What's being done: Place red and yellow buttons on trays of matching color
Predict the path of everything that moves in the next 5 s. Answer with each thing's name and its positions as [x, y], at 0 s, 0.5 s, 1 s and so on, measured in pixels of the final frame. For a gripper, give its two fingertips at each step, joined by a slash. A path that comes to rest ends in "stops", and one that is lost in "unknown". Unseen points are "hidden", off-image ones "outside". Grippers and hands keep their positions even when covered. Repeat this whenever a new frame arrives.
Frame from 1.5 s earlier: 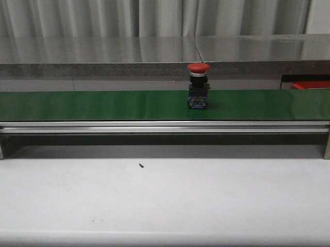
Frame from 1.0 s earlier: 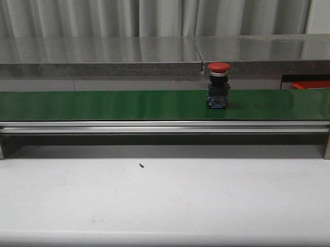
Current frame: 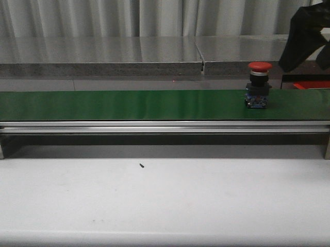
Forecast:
red push button: [259, 85] [284, 73] [309, 62] hidden hidden hidden hidden hidden hidden hidden hidden
robot's right gripper: [291, 64]/[320, 65] [266, 81]/[292, 81] [282, 58]/[298, 60] outside outside outside [329, 64]/outside [318, 3]/outside outside outside outside

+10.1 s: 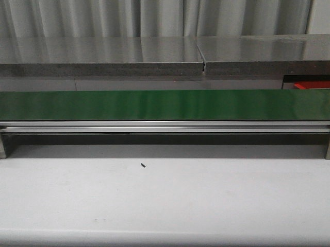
yellow push button: hidden hidden hidden hidden [2, 94] [10, 91] [22, 88] [39, 88] [57, 87] [76, 87] [93, 87]

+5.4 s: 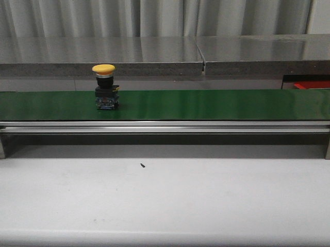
yellow push button: [106, 87] [124, 87] [142, 87] [160, 87] [179, 86] [197, 86] [215, 86] [233, 86] [252, 86] [270, 86] [289, 86]
red push button: hidden hidden hidden [1, 96] [9, 88] [24, 87] [41, 87] [58, 87] [76, 87] [93, 87] [110, 87]
robot's right gripper: outside outside outside outside outside outside outside outside outside outside [292, 73]/[322, 75]

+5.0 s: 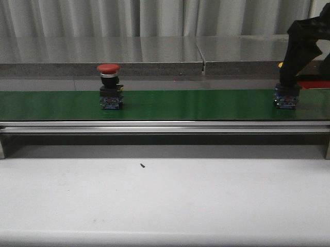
yellow push button: [289, 86] [311, 76] [328, 61] hidden hidden hidden hidden hidden hidden hidden hidden
red push button: [110, 87] [128, 86] [144, 86] [161, 86] [178, 86] [196, 86] [214, 86] [232, 86] [250, 86] [266, 85] [277, 85]
robot's right gripper: [292, 73]/[322, 75] [289, 80]/[305, 81] outside outside outside outside outside outside [326, 73]/outside [271, 78]/[298, 74] [274, 85]/[292, 84]

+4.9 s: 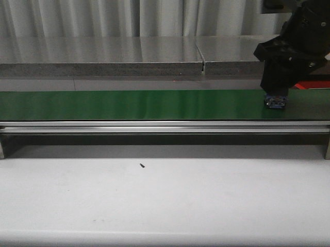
robot's right gripper: [268, 86]/[286, 84] outside outside outside outside outside outside outside outside outside outside

